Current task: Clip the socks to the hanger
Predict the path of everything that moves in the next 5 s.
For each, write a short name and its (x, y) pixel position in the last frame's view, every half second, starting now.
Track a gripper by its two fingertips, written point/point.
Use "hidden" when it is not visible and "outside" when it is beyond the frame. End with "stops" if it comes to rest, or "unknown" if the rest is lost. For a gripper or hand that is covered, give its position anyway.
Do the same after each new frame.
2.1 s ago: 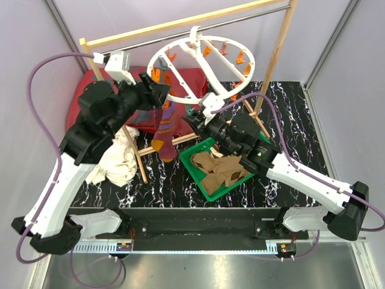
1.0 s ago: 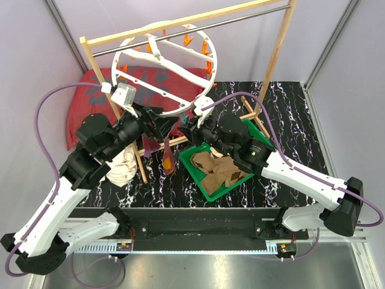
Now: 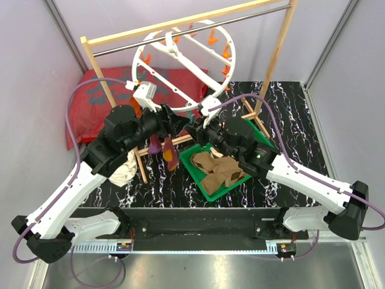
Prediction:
white round clip hanger: (184, 64) (197, 66) (203, 67) (199, 67) (198, 66) (194, 64) stops
robot's left gripper: (176, 115)/(188, 118) (182, 107)/(194, 111) (183, 106)/(195, 113) (186, 107)/(198, 116) (191, 110)/(198, 115) (192, 109)/(194, 109) stops
robot's right gripper: (185, 125)/(186, 124) (185, 123)/(186, 121) (185, 123)/(187, 121) (185, 123)/(186, 122) (185, 124)/(187, 123) (189, 131)/(194, 127) (201, 141)/(215, 134) (239, 145)/(251, 148) (242, 161)/(248, 163) (241, 154)/(241, 154) (228, 149)/(235, 149)

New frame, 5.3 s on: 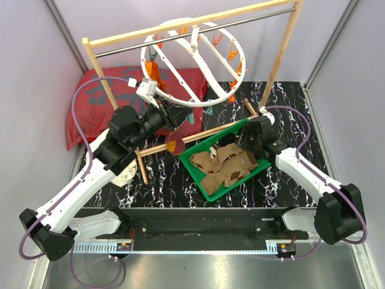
white round clip hanger: (193, 62) (193, 62) (193, 62) (193, 62) (193, 61) (193, 60) (196, 61) (199, 64) stops
brown sock: (216, 158) (216, 158) (216, 158) (213, 158) (210, 158) (207, 154) (202, 150) (198, 150) (197, 150) (201, 144) (198, 147)
robot's right gripper: (237, 141)/(244, 144) (241, 146)/(246, 153) (240, 146)/(241, 148) (234, 141)/(234, 141) (213, 144)/(213, 144) (206, 135)/(206, 135) (197, 136)/(197, 136) (198, 128)/(198, 128) (198, 129)/(198, 129) (201, 125)/(201, 125) (201, 123)/(201, 123)

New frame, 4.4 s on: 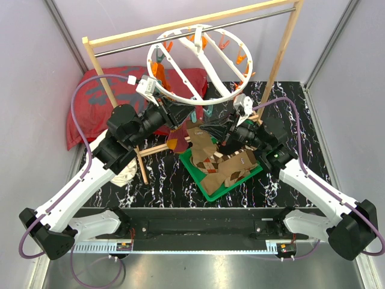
white round clip hanger: (200, 64) (201, 65) (203, 64) (207, 64) (211, 64) (211, 63) (211, 63) (213, 63) (229, 63) (220, 65) (212, 63)
brown sock: (201, 143) (198, 148) (198, 145) (200, 145) (199, 139) (197, 134) (199, 134) (199, 134) (199, 130) (191, 128) (186, 132)
robot's left gripper: (191, 105)/(194, 105) (192, 105)/(194, 106) (193, 105)/(195, 106) (189, 104)/(199, 108) (186, 103)/(197, 106) (185, 103)/(196, 106) (183, 103)/(195, 105) (181, 101)/(192, 103) (179, 87)/(192, 88) (168, 93)/(181, 94) (176, 109)/(188, 110)
robot's right gripper: (201, 125)/(201, 125) (201, 123)/(201, 123) (200, 121)/(200, 121) (200, 121)/(200, 121) (203, 124)/(209, 116) (201, 119)/(209, 110) (203, 115)/(208, 108) (203, 116)/(205, 112) (203, 115)/(206, 112) (187, 115)/(191, 112) (184, 117)/(188, 114)

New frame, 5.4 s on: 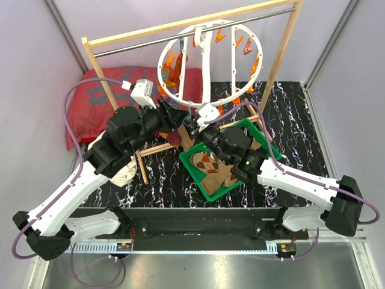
white round clip hanger: (210, 64) (211, 64) (212, 64) (216, 64) (219, 64) (221, 64) (222, 63) (222, 61) (223, 60) (222, 60) (219, 60)
robot's left gripper: (178, 111)/(187, 111) (184, 112)/(187, 112) (186, 112)/(188, 112) (190, 109)/(192, 109) (192, 108)/(193, 108) (190, 108)/(195, 107) (181, 108)/(196, 108) (182, 106)/(198, 106) (183, 105)/(197, 104) (189, 106)/(195, 106) (189, 105)/(195, 105)
robot's right gripper: (182, 118)/(186, 114) (181, 123)/(189, 117) (189, 125)/(196, 119) (190, 120)/(196, 115) (194, 114)/(197, 110) (194, 114)/(194, 114) (194, 115)/(194, 115) (194, 116)/(194, 116) (194, 116)/(194, 116) (194, 115)/(194, 115) (195, 123)/(202, 118)

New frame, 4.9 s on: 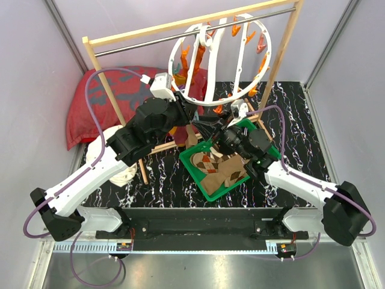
brown sock: (226, 172) (226, 172) (226, 172) (226, 172) (226, 172) (225, 170) (224, 167) (218, 164) (206, 156) (203, 153) (201, 151)
robot's right gripper: (193, 121)/(198, 116) (214, 137)/(226, 137) (239, 153)/(250, 159) (244, 161)/(247, 163) (242, 160)/(247, 163) (243, 159)/(243, 159) (243, 149)/(243, 149) (226, 148)/(226, 148) (208, 141)/(208, 141) (204, 136)/(204, 136) (203, 132)/(203, 132)

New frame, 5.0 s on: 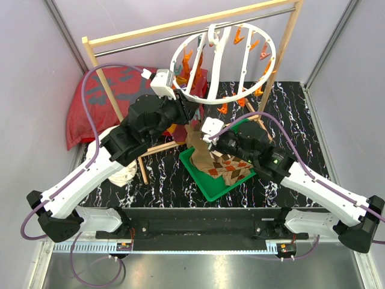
brown sock: (202, 151) (201, 148) (200, 145) (200, 142) (201, 140) (203, 137) (205, 135) (212, 131) (211, 133) (208, 133) (206, 133)
robot's left gripper: (194, 103)/(198, 104) (194, 105)/(198, 105) (194, 105)/(198, 106) (193, 105)/(197, 105) (185, 104)/(202, 106) (182, 102)/(199, 104) (167, 100)/(187, 101) (136, 122)/(158, 120) (107, 148)/(128, 144) (101, 162)/(121, 156) (102, 163)/(123, 158)
robot's right gripper: (203, 132)/(203, 132) (203, 128)/(203, 128) (202, 125)/(202, 125) (205, 120)/(205, 120) (202, 122)/(202, 122) (208, 123)/(220, 110) (226, 126)/(248, 113) (260, 125)/(286, 125) (295, 141)/(319, 148) (292, 150)/(316, 156) (291, 151)/(315, 156)

